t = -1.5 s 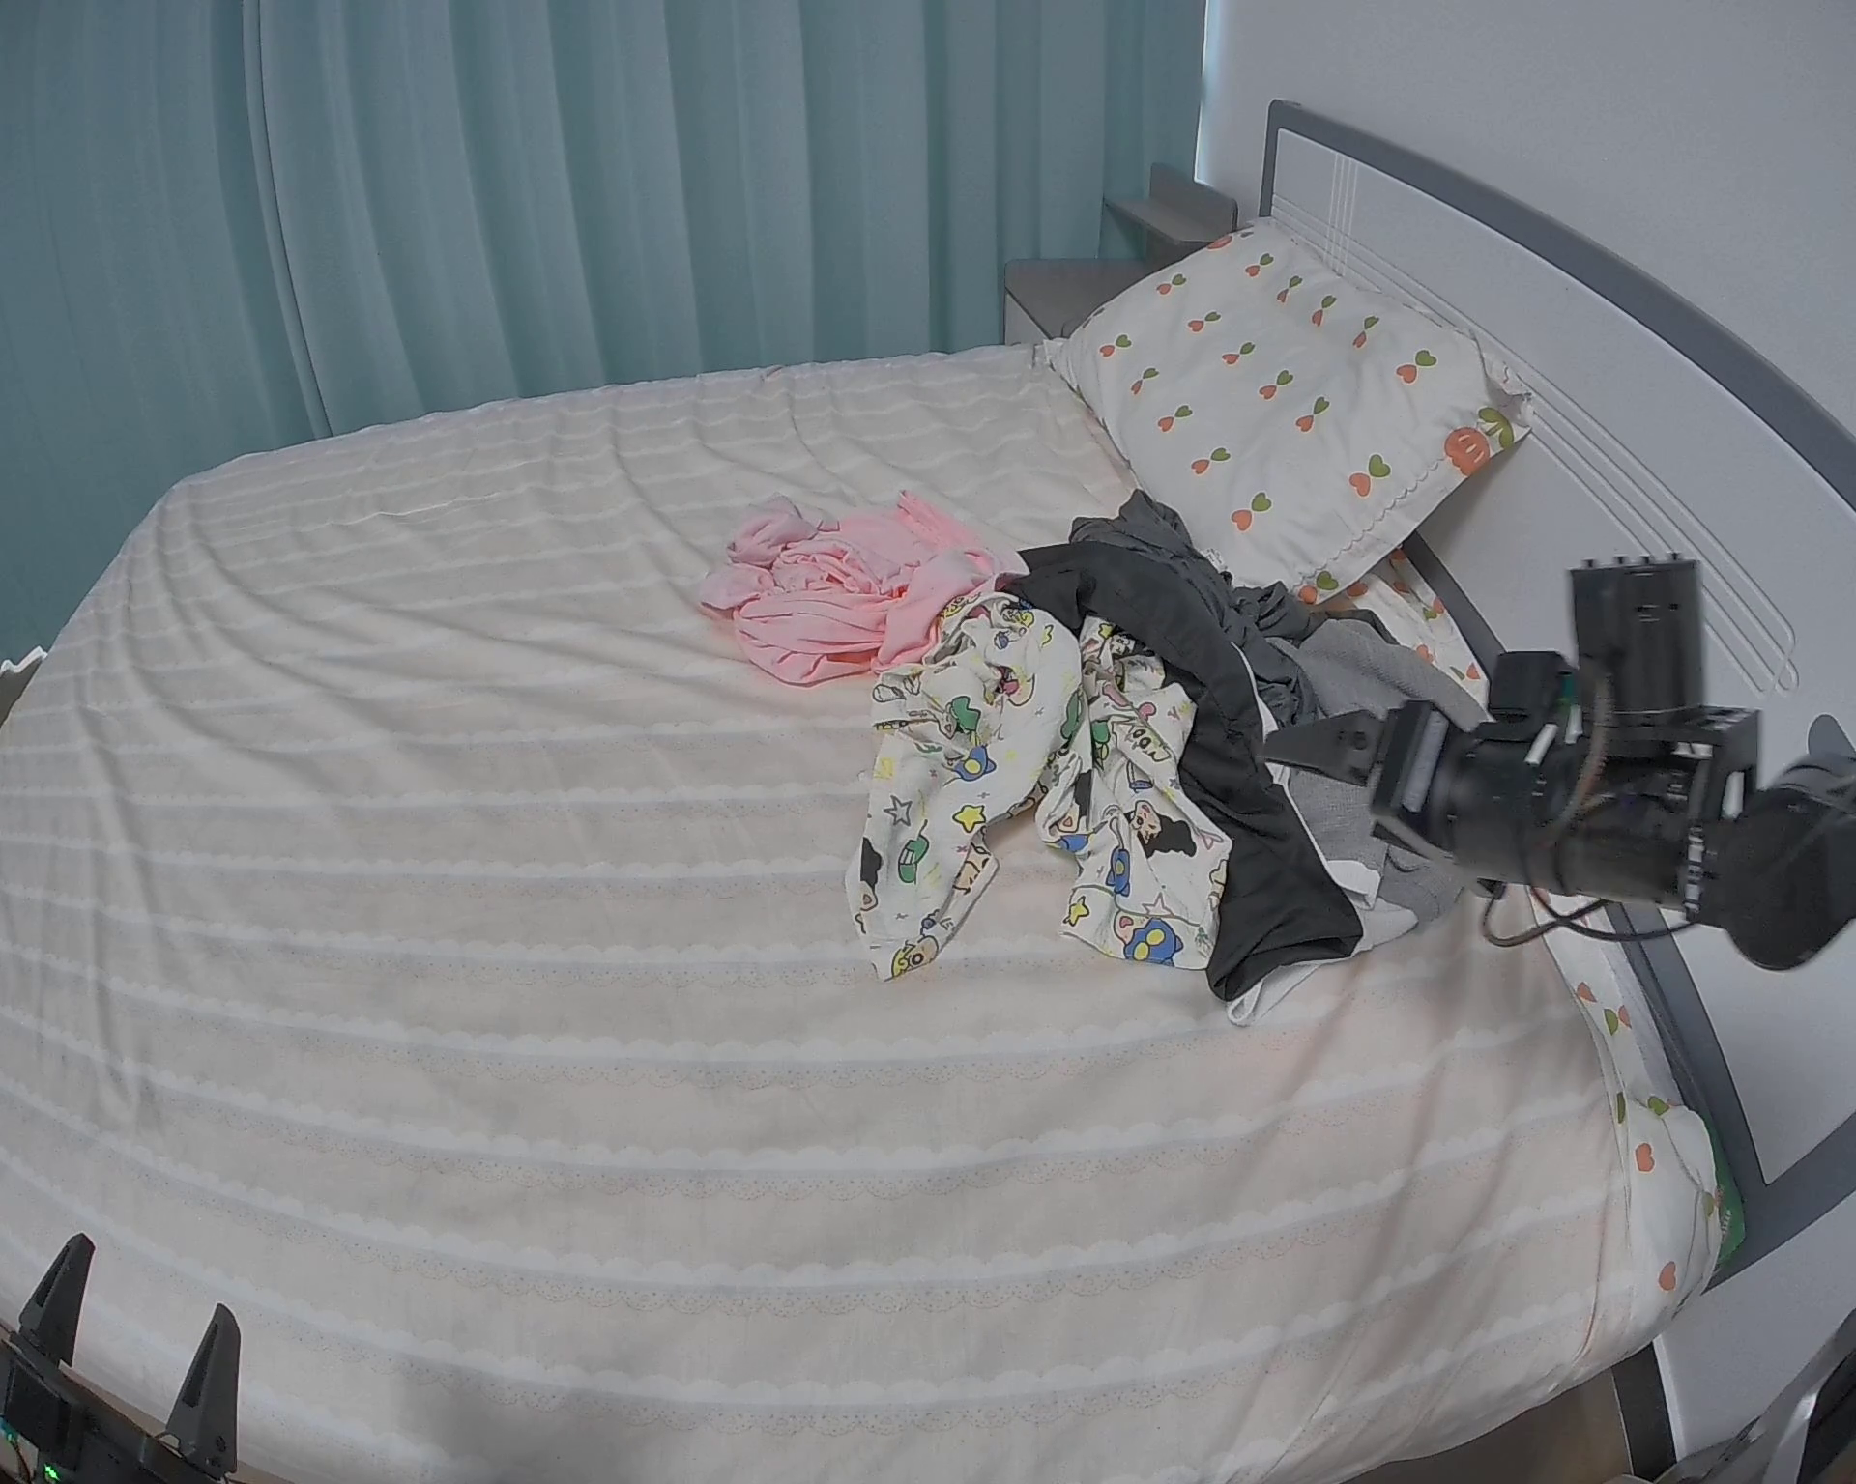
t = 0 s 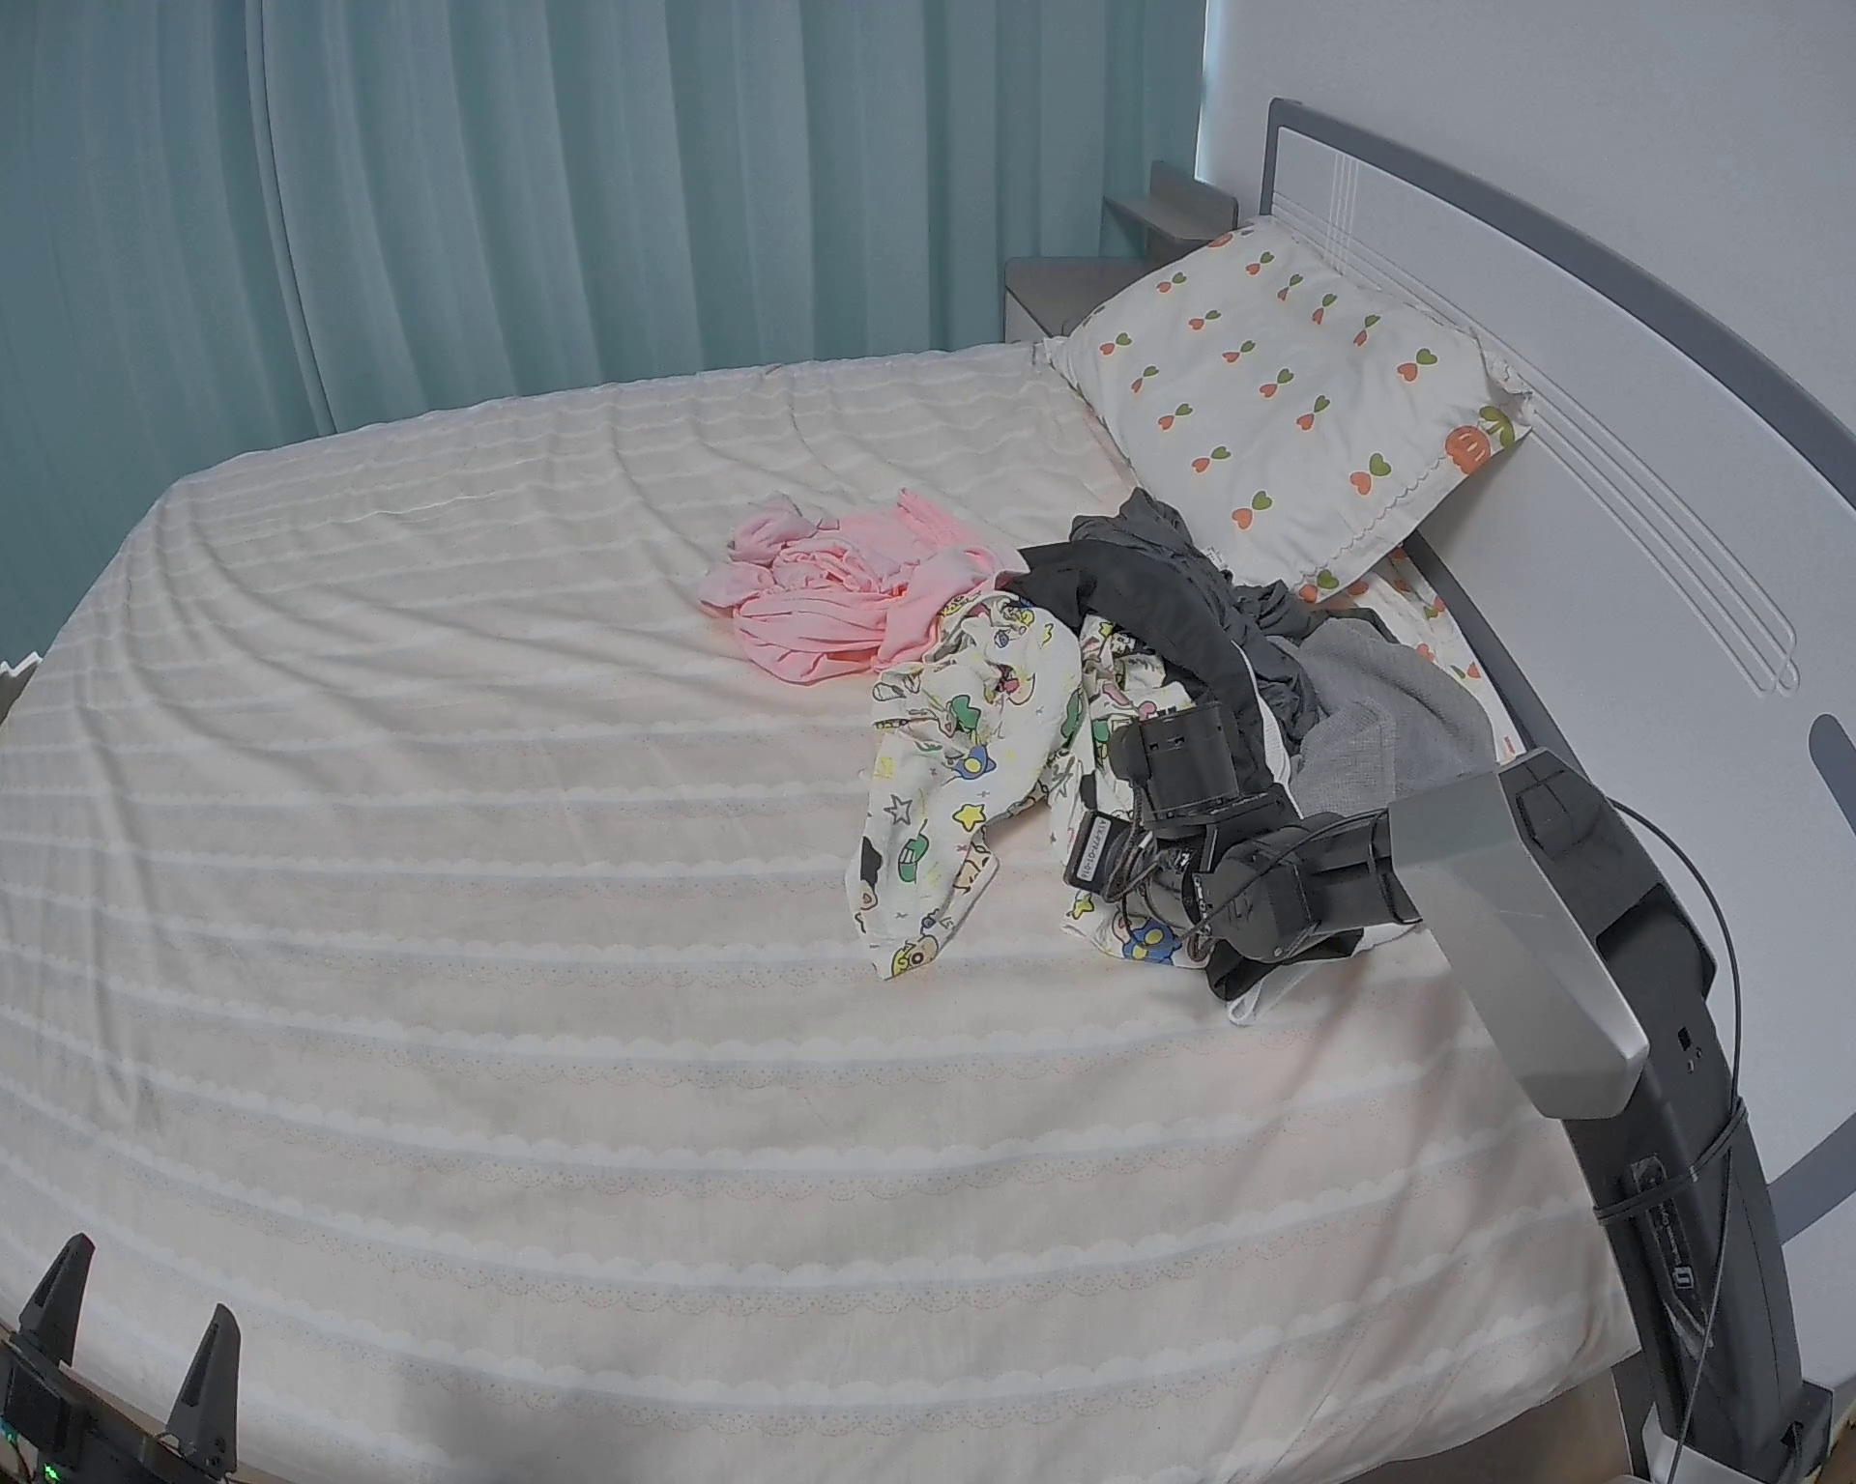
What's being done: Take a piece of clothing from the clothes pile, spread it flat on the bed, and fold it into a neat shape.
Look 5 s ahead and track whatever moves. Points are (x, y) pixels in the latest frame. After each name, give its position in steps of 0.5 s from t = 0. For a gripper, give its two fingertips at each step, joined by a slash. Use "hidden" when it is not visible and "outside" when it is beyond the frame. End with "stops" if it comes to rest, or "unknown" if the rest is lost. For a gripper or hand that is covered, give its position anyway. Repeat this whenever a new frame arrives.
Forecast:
cartoon-print pajama shirt: (1027, 777) (1031, 789) (1047, 839) (1087, 945) (1142, 964) (1163, 919) (1003, 832) (1022, 855) (1058, 855) (1071, 857) (1081, 857)
robot's left gripper: (90, 1241)/(221, 1308) (90, 1241)/(221, 1308) (90, 1241)/(221, 1308) (93, 1241)/(226, 1312) (36, 1072)/(164, 1215) (416, 1207)/(529, 1405) (644, 1135)/(793, 1302) (681, 1124)/(860, 1228) (762, 1164)/(951, 1246) (814, 1158)/(1012, 1230) (853, 1134)/(1049, 1182)
robot's right gripper: (1099, 858)/(1131, 869) (1112, 914)/(1119, 916) (1143, 1033)/(1150, 1035) (1204, 1077)/(1211, 1076) (1300, 836)/(1305, 836) (1213, 426)/(1219, 434) (990, 334)/(1000, 343) (1090, 394)/(1099, 403) (1131, 372)/(1139, 382) stops

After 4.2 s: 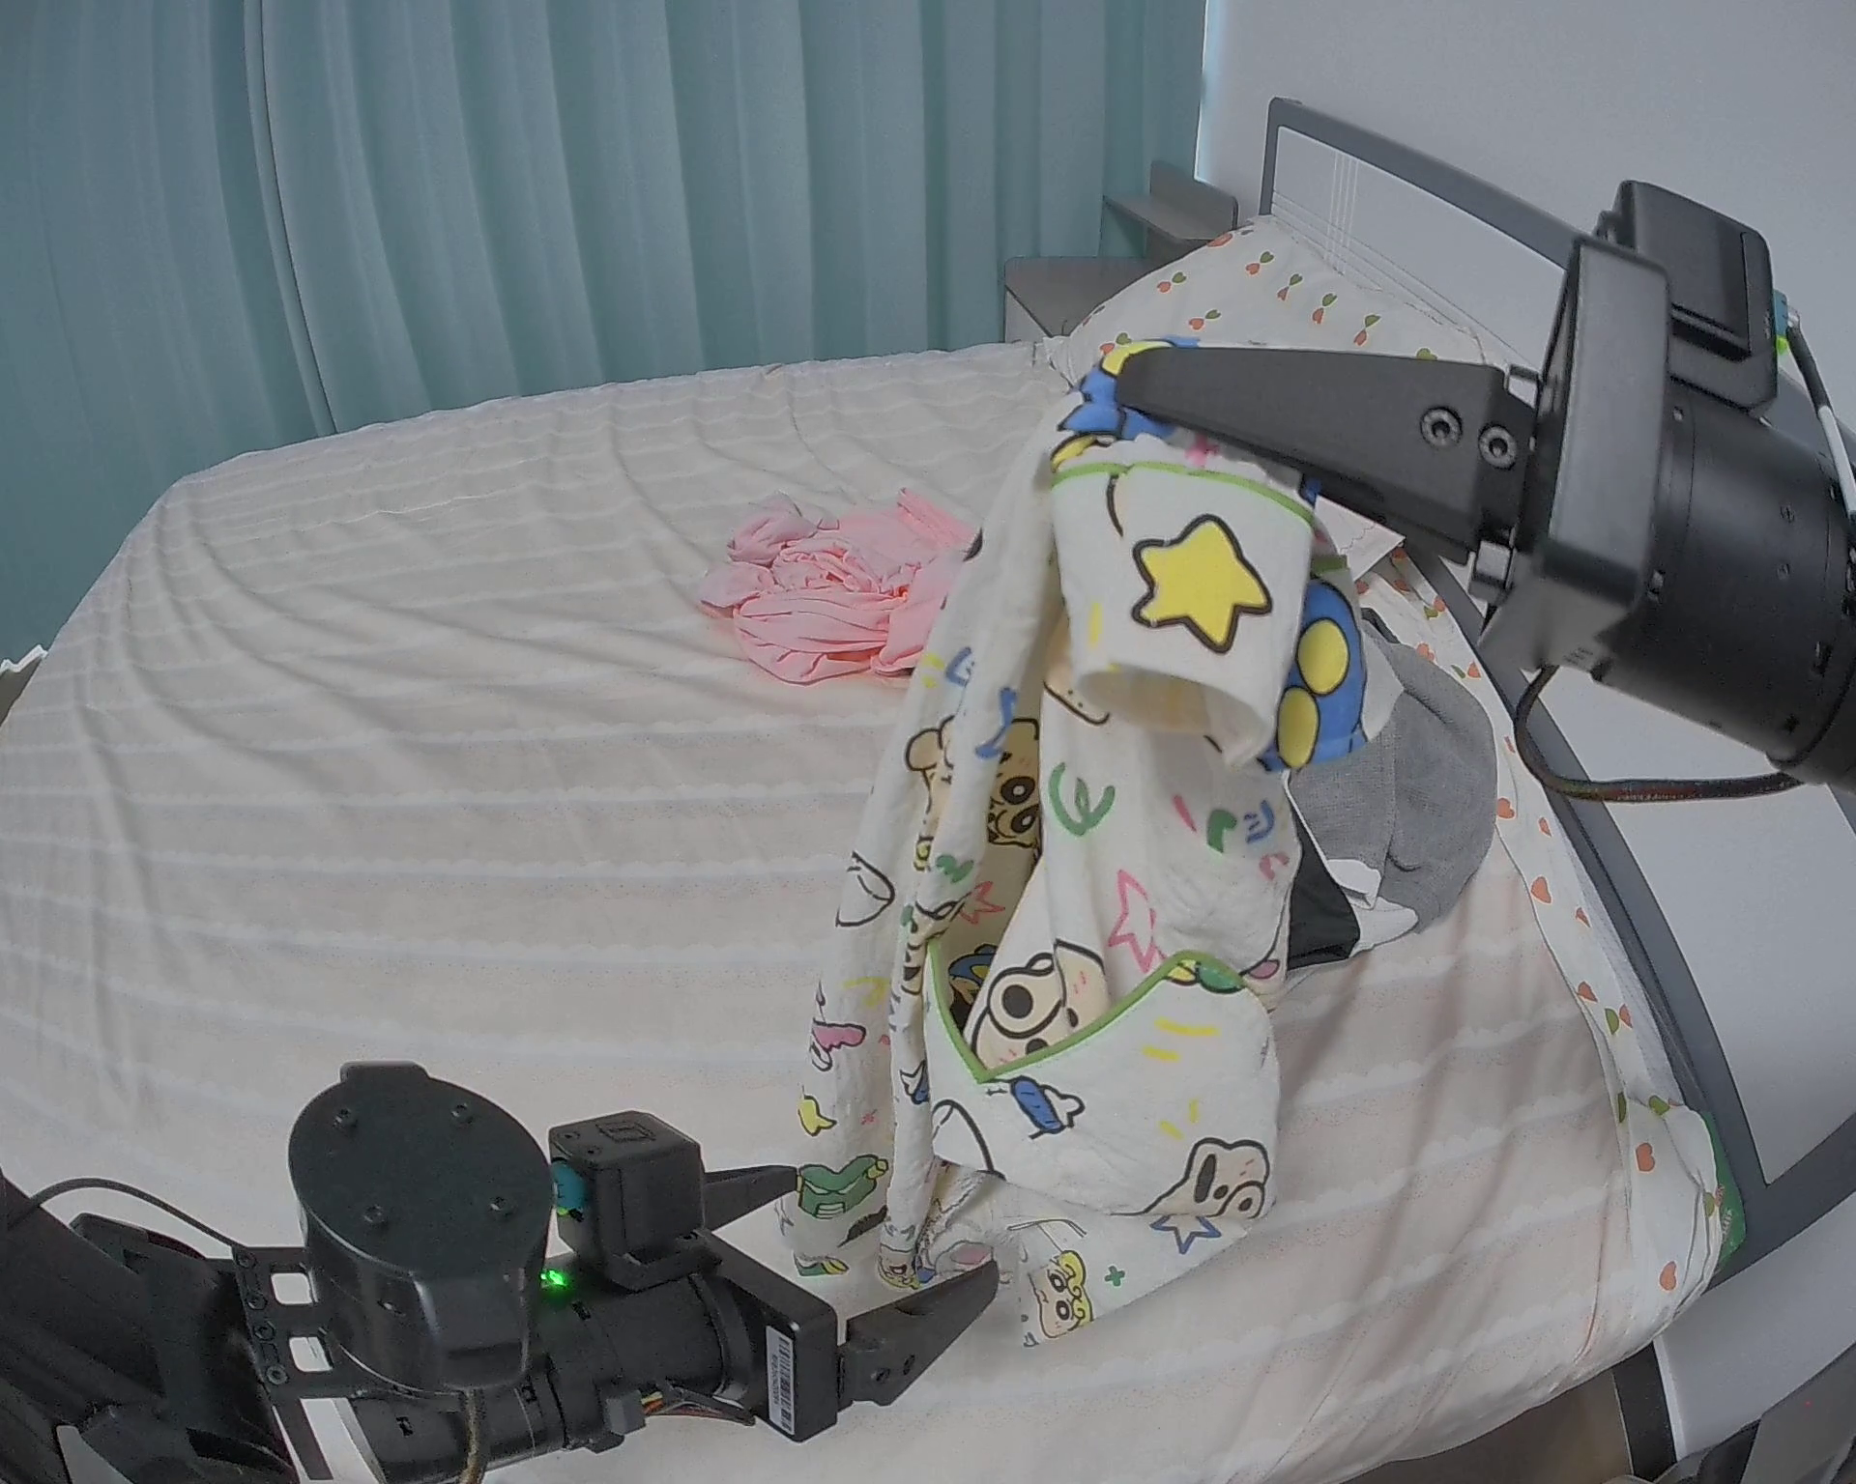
cartoon-print pajama shirt: (1073, 855) (1070, 858) (1088, 856) (1104, 855) (1112, 855) (1117, 843) (1136, 806) (1167, 761) (1165, 729) (1159, 728) (1175, 736)
robot's left gripper: (791, 1181)/(984, 1270) (823, 1160)/(1020, 1222) (851, 1113)/(1044, 1153) (783, 1073)/(964, 1094) (800, 1038)/(982, 1055) (749, 1073)/(942, 1094) (803, 1209)/(1000, 1274) (846, 1310)/(1024, 1409) (847, 1238)/(1021, 1347) (852, 1148)/(1024, 1239) (911, 1170)/(919, 1174)
robot's right gripper: (1122, 372)/(1131, 381) (1110, 380)/(1118, 390) (1138, 370)/(1146, 379) (1183, 355)/(1190, 365) (1184, 360)/(1191, 370) (1183, 361)/(1190, 371) (1229, 253)/(1235, 266) (1256, 165)/(1260, 180) (1235, 120)/(1239, 136) (1238, 126)/(1242, 142) (1269, 125)/(1272, 141)

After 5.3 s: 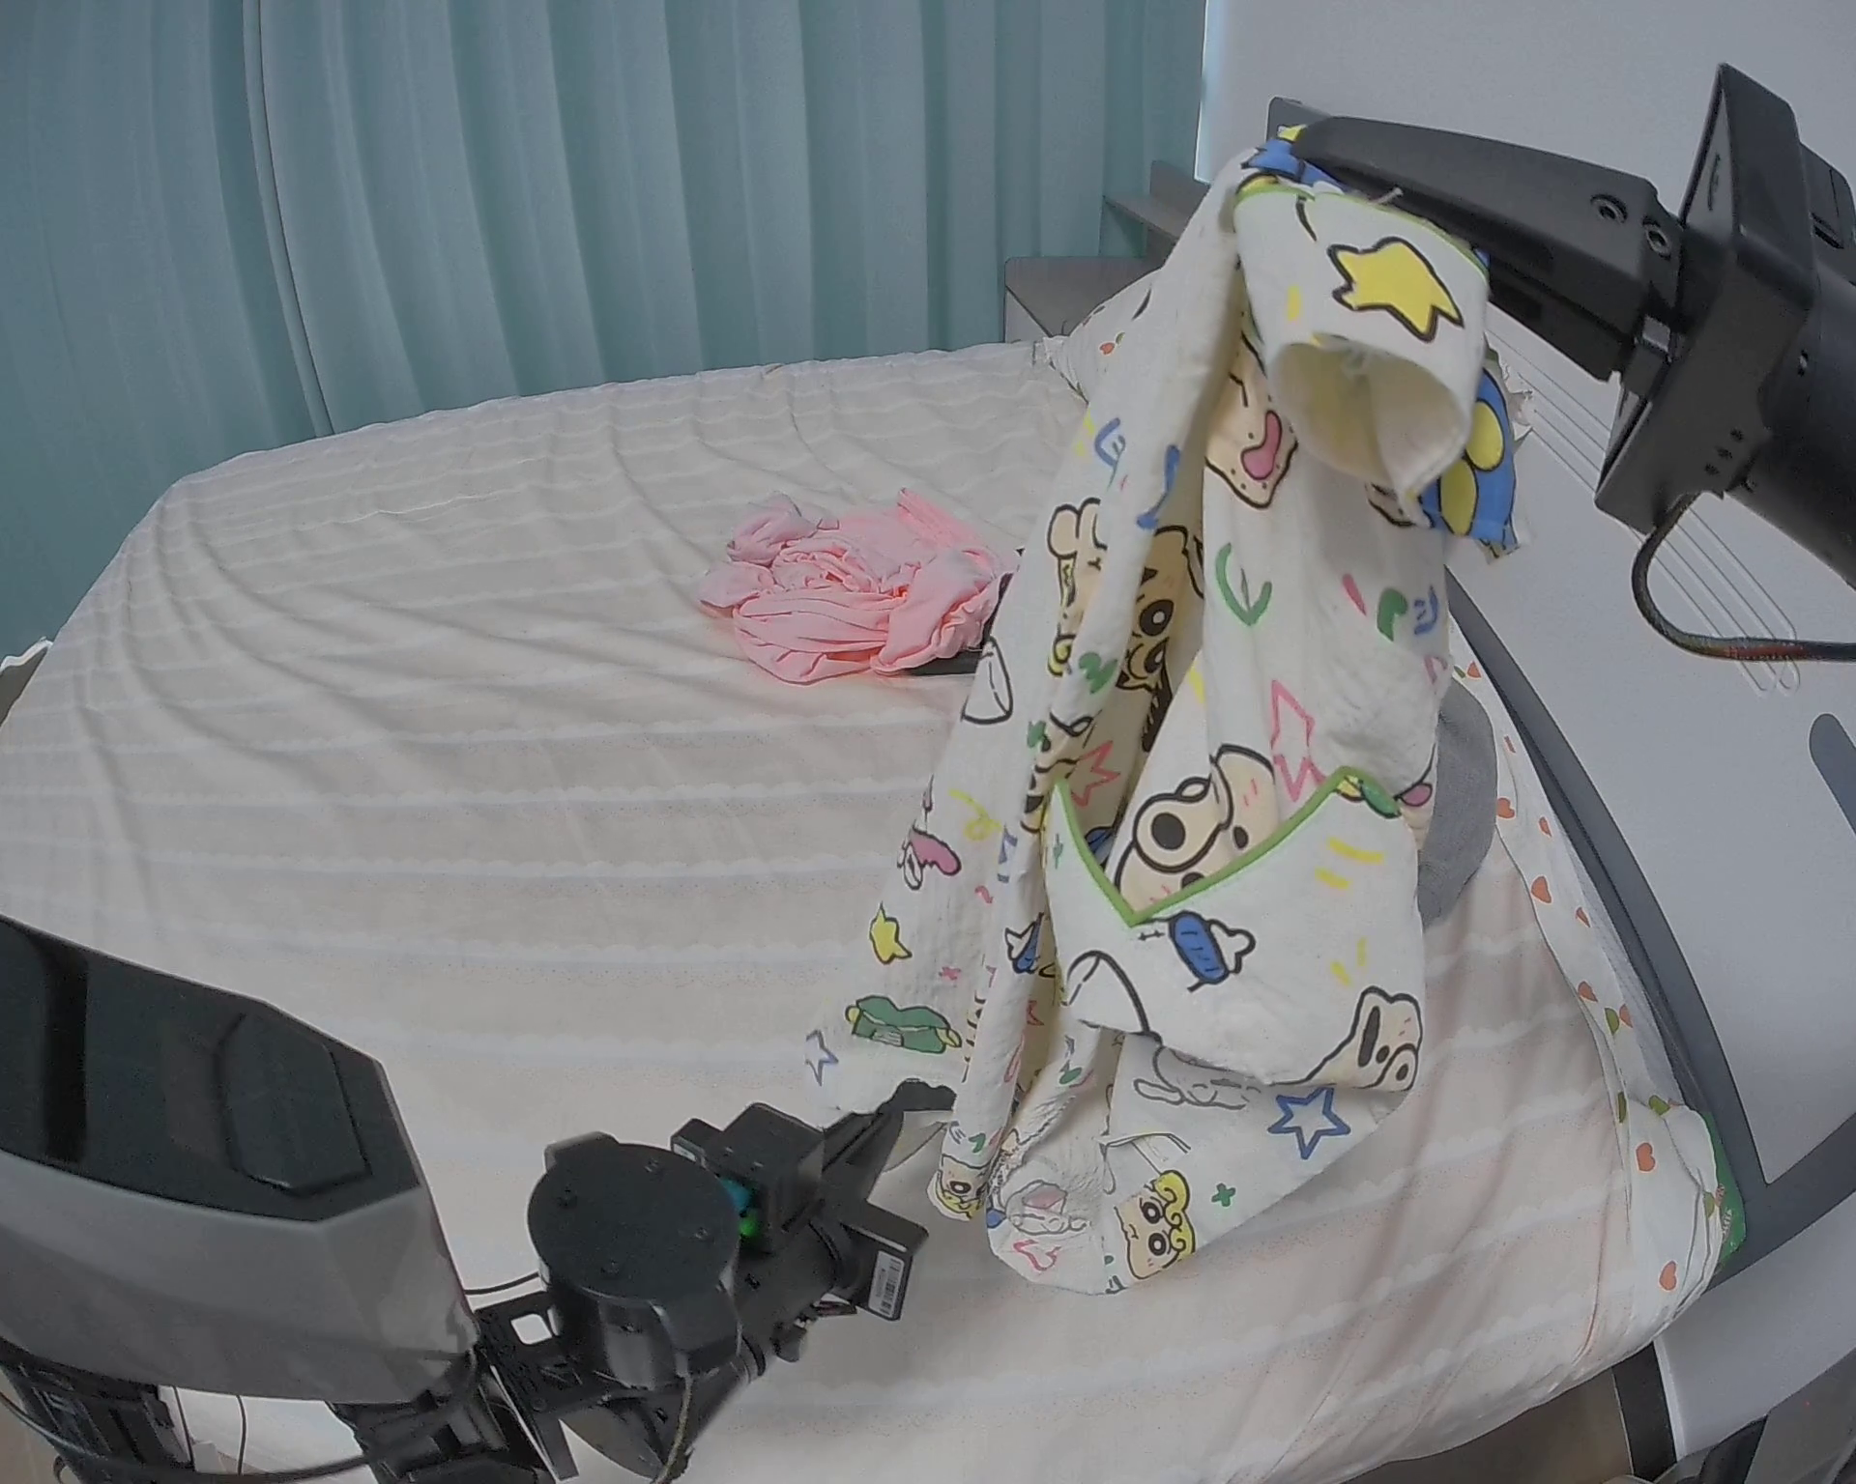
cartoon-print pajama shirt: (1189, 739) (1230, 777) (1235, 783) (1253, 794) (1256, 800) (1255, 794) (1254, 788) (1253, 783) (1168, 750) (1084, 717) (1077, 699)
robot's left gripper: (881, 1108)/(889, 1112) (806, 998)/(862, 1014) (853, 1028)/(1053, 1077) (911, 1042)/(1124, 1098) (922, 1073)/(1142, 1140) (906, 1033)/(1131, 1089) (956, 987)/(1040, 1000) (946, 963)/(956, 964) (651, 696)/(660, 695) (487, 489)/(496, 486) (464, 512)/(473, 509)
robot's right gripper: (1301, 134)/(1303, 150) (1362, 192)/(1364, 208) (1355, 198)/(1357, 213) (1344, 212)/(1346, 227) (1342, 215)/(1344, 229) (1339, 216)/(1341, 231) (1341, 218)/(1343, 233) (1382, 250)/(1384, 264) (1480, 337)/(1480, 349) (1493, 317)/(1493, 328) (1529, 314)/(1527, 326)

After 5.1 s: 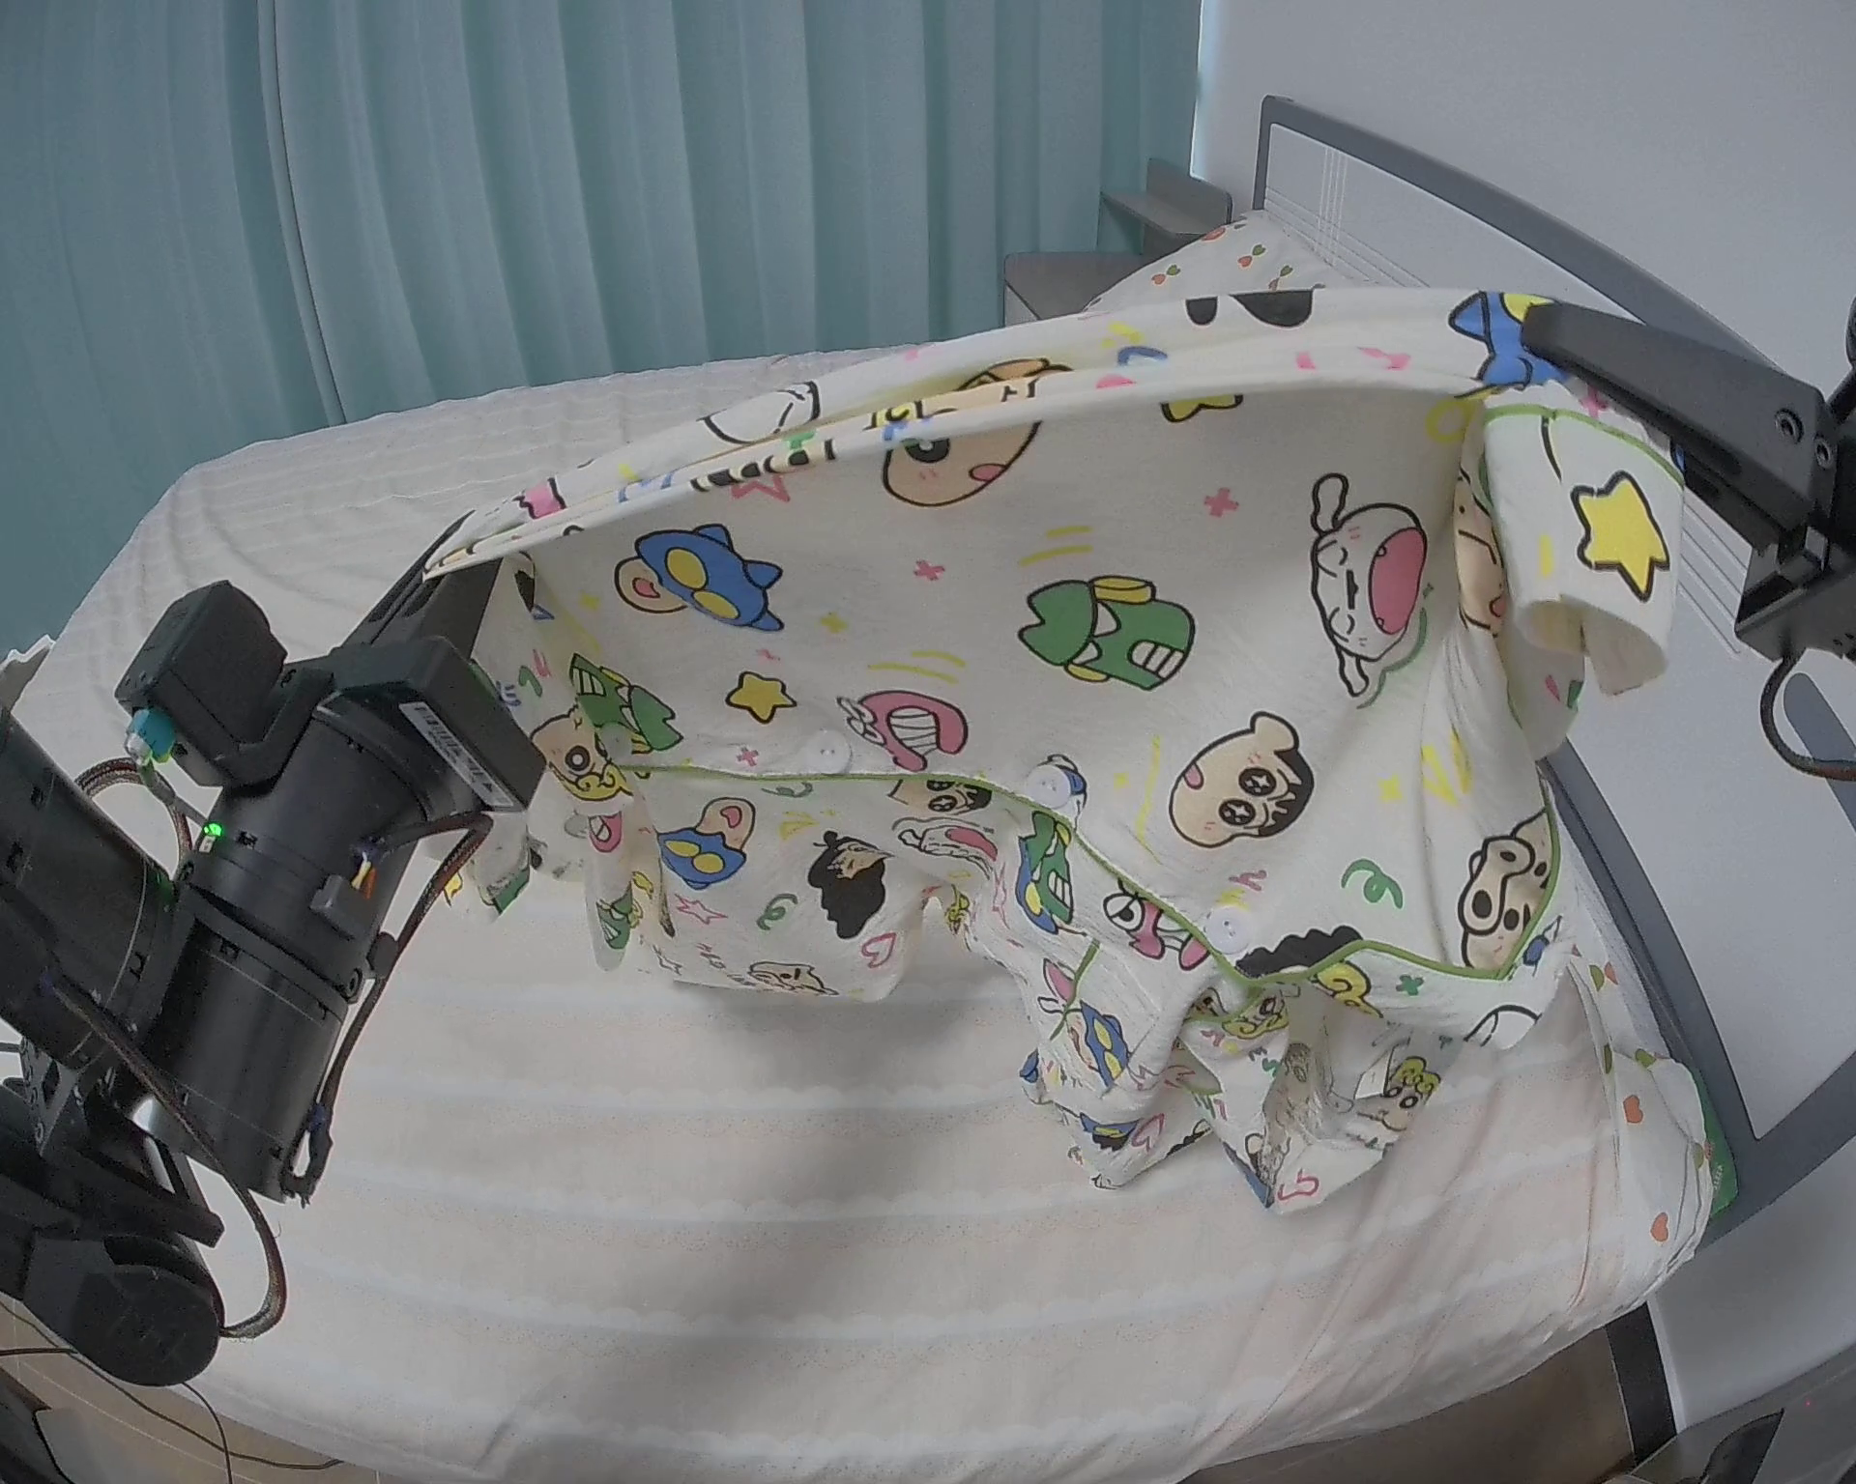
cartoon-print pajama shirt: (1079, 696) (1068, 709) (1053, 722) (1026, 736) (1009, 736) (1003, 748) (1003, 777) (1024, 788) (1055, 830) (1061, 870) (1043, 904)
robot's left gripper: (470, 534)/(479, 532) (445, 539)/(454, 536) (405, 533)/(413, 530) (387, 533)/(395, 530) (378, 539)/(386, 536) (380, 557)/(387, 554) (387, 601)/(396, 599) (388, 627)/(396, 625) (366, 651)/(374, 649) (342, 670)/(350, 668) (450, 730)/(458, 729)
robot's right gripper: (1535, 314)/(1533, 326) (1541, 333)/(1539, 344) (1536, 335)/(1534, 343) (1529, 323)/(1527, 330) (1495, 345)/(1494, 352) (1484, 358)/(1483, 365) (1479, 392)/(1478, 399) (1519, 430)/(1518, 436) (1681, 450)/(1675, 455) (1708, 423)/(1702, 428) (1522, 492)/(1522, 495)

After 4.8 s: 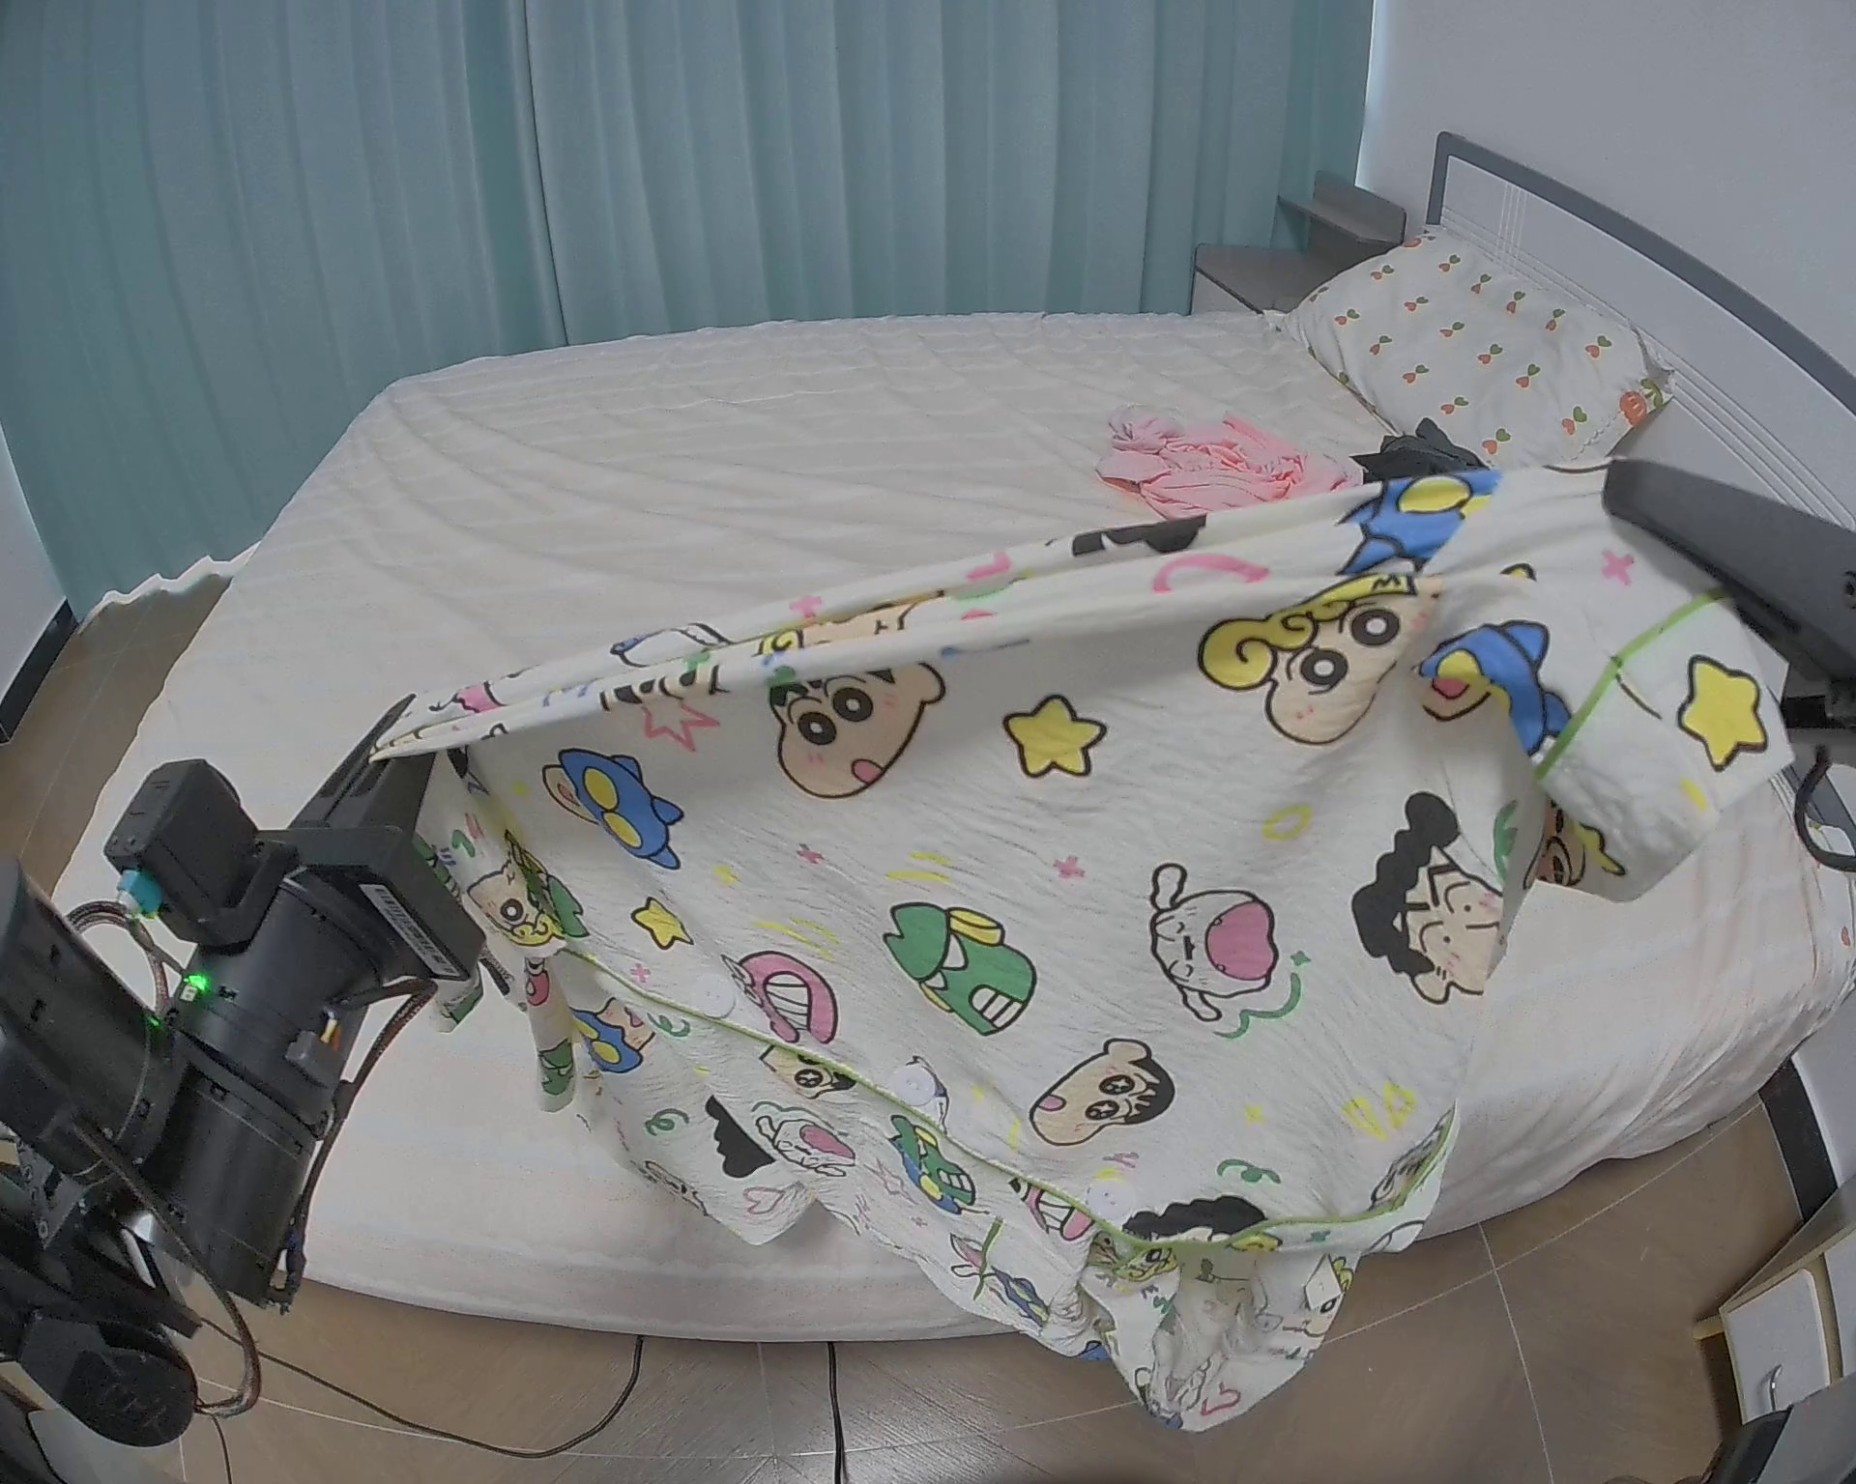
cartoon-print pajama shirt: (1061, 893) (1015, 922) (960, 997) (921, 1036) (899, 1087) (893, 1078) (879, 1075) (867, 1058) (874, 1071) stops
robot's left gripper: (409, 716)/(418, 715) (497, 747)/(505, 746) (568, 762)/(576, 762) (601, 792)/(608, 792) (524, 801)/(629, 778) (452, 798)/(564, 761) (457, 807)/(570, 778) (517, 758)/(603, 663) (486, 741)/(557, 622) (474, 861)/(541, 737) (458, 982)/(493, 833)
robot's right gripper: (1614, 467)/(1611, 471) (1419, 501)/(1421, 504) (1276, 558)/(1279, 560) (1177, 645)/(1180, 646) (1088, 605)/(1174, 655) (1183, 695)/(1252, 768) (1233, 1006)/(1297, 1043) (1243, 1056)/(1295, 1088) (1237, 1078)/(1289, 1104) (1232, 1083)/(1285, 1108) (1181, 1070)/(1237, 1101)

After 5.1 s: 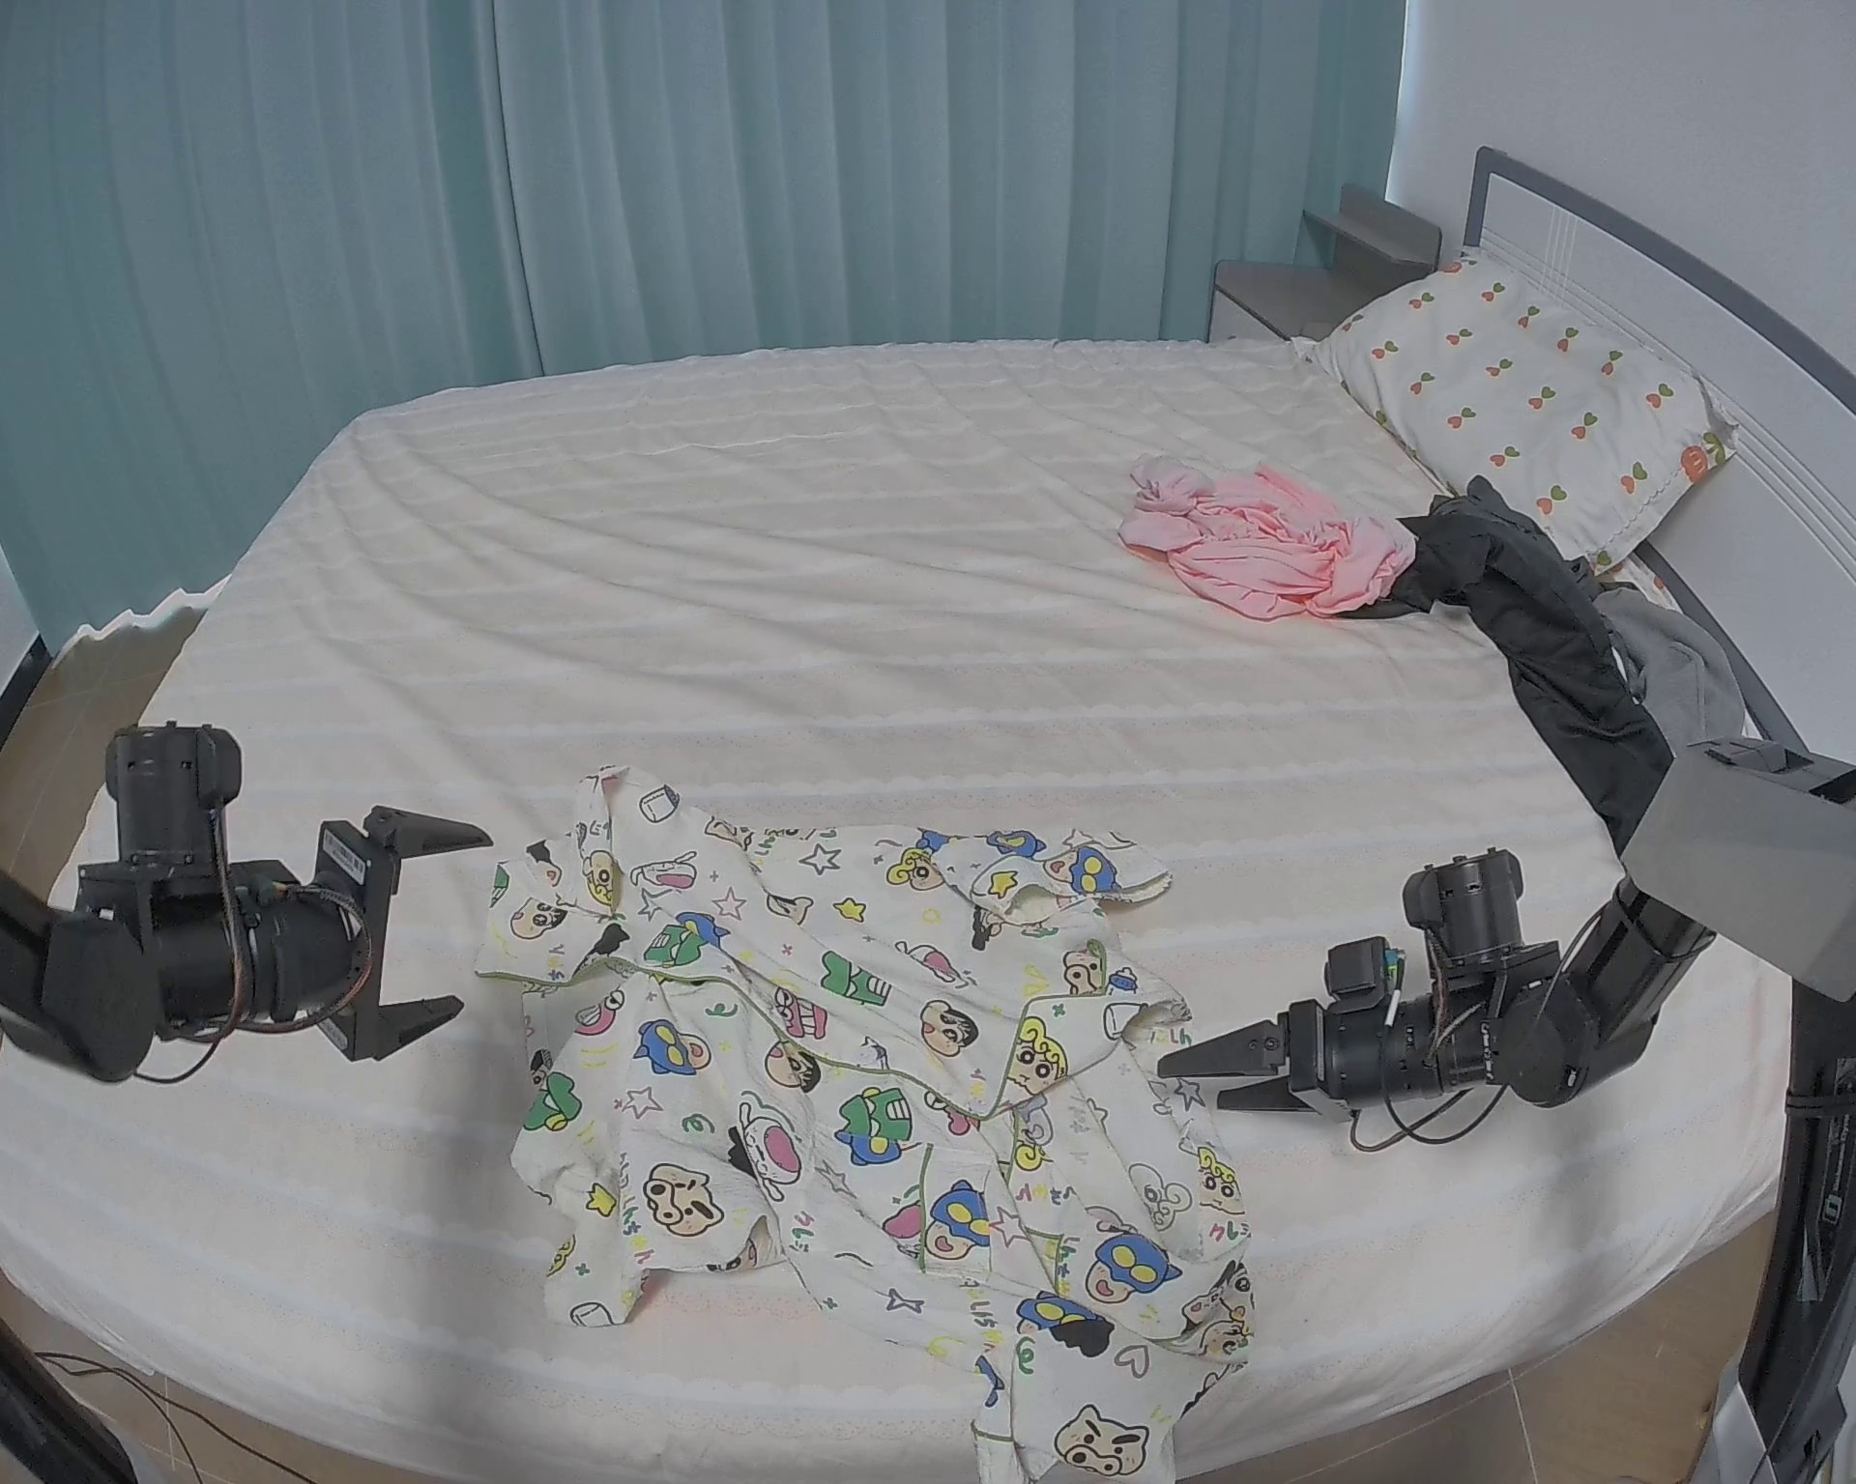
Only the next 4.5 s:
robot's left gripper: (459, 999)/(484, 844) (458, 1039)/(468, 877) stops
robot's right gripper: (1161, 1068)/(1219, 1099) (1119, 1071)/(1195, 1103) (1138, 1071)/(1216, 1109) (1165, 1096)/(1168, 1097) (1198, 1093)/(1204, 1096) (1139, 1112)/(1240, 1148) (1181, 1138)/(1190, 1141) (1200, 1112)/(1205, 1115) (1264, 1046)/(1267, 1049) (1307, 1027)/(1311, 1031)

